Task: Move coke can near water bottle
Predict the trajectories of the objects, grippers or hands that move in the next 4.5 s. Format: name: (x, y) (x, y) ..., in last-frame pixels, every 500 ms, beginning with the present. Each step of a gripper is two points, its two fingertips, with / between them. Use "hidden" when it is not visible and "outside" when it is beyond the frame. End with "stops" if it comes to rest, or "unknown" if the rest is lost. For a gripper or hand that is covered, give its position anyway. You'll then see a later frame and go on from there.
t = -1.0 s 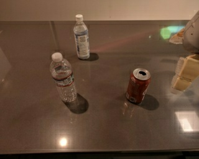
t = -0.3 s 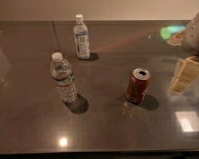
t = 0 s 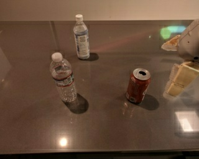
red coke can: (138, 86) (138, 86) (138, 85) (137, 84) (136, 83) (126, 79) (112, 79) (103, 81) (97, 84) (94, 85)
robot gripper: (162, 48)/(166, 98) (151, 53)/(154, 99) (143, 58)/(146, 97) (138, 62)/(139, 92) (132, 67)/(133, 88) (123, 62)/(124, 84) (109, 61)/(109, 84) (100, 64)/(100, 87) (94, 67)/(94, 89) (90, 68)/(90, 90)

